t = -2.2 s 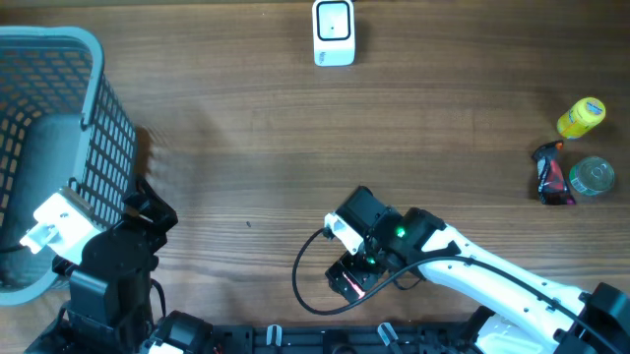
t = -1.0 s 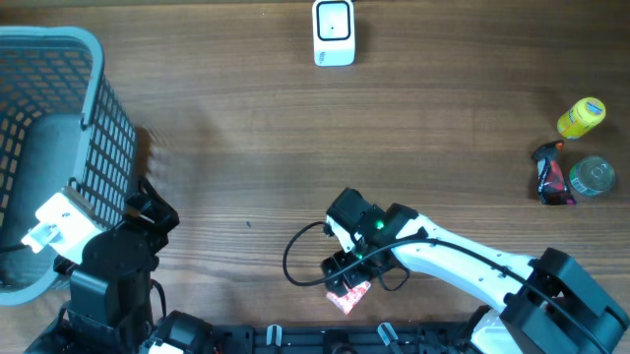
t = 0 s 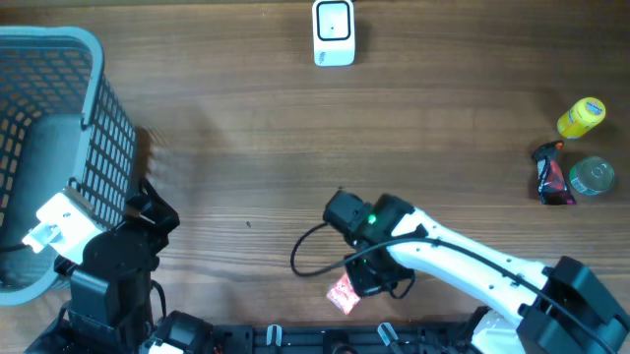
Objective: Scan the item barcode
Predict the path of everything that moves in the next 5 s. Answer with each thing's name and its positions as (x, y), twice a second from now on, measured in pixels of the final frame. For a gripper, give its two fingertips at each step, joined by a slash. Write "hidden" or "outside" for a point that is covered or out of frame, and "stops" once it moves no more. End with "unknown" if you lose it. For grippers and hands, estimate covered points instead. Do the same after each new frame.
small red and white packet: (345, 293) (345, 293) (338, 271) (331, 248) (326, 230) (325, 231) (325, 232) hidden hidden (323, 237) (325, 232)
robot's right gripper: (370, 290)/(371, 290) (364, 318)/(364, 318) (339, 307)/(341, 306) (337, 273)/(340, 273) (320, 254)/(357, 248) (334, 250)/(373, 232) (315, 244)/(349, 216) (305, 246)/(338, 216) (313, 241)/(338, 221) (306, 247)/(328, 234) (305, 233)/(328, 239)

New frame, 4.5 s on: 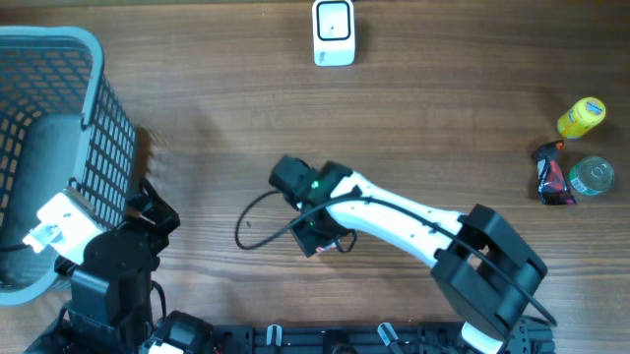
small red and white packet: (323, 237) (325, 232) (325, 225) (319, 190) (307, 81) (318, 36) (328, 19) (332, 16) (335, 14) (334, 20) hidden
robot's left gripper: (93, 222)/(143, 181) (93, 222)/(143, 181) (95, 222)/(146, 181) (95, 222)/(146, 181) (95, 221)/(146, 181) (97, 221)/(149, 181) (100, 221)/(151, 180) (97, 221)/(148, 180) (97, 221)/(148, 180) (97, 222)/(148, 181) (103, 214)/(154, 174)
robot's right gripper: (306, 247)/(328, 234) (305, 233)/(328, 239) (308, 227)/(328, 237) (297, 186)/(315, 191) (300, 79)/(325, 71) (313, 28)/(342, 19) (313, 19)/(342, 11) (310, 8)/(339, 0) (323, 11)/(351, 4) (323, 21)/(351, 14) (450, 61)/(490, 63)

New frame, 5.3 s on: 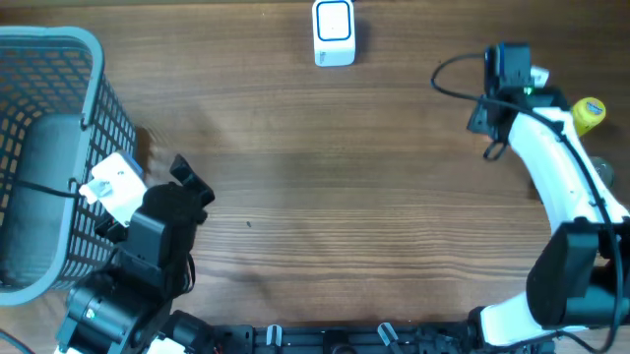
robot's left gripper: (128, 196)/(180, 161) (125, 201)/(177, 166) (121, 202)/(174, 167) (120, 203)/(172, 167) (120, 203)/(172, 167) (120, 203)/(172, 167) (120, 203)/(172, 167) (82, 215)/(122, 168) (105, 205)/(126, 177) (127, 206)/(165, 180) (147, 195)/(197, 182)
robot's right gripper: (488, 123)/(523, 136) (516, 170)/(546, 193) (492, 128)/(546, 148) (548, 261)/(628, 255) (543, 231)/(622, 233) (454, 176)/(510, 170) (447, 182)/(500, 179) stops

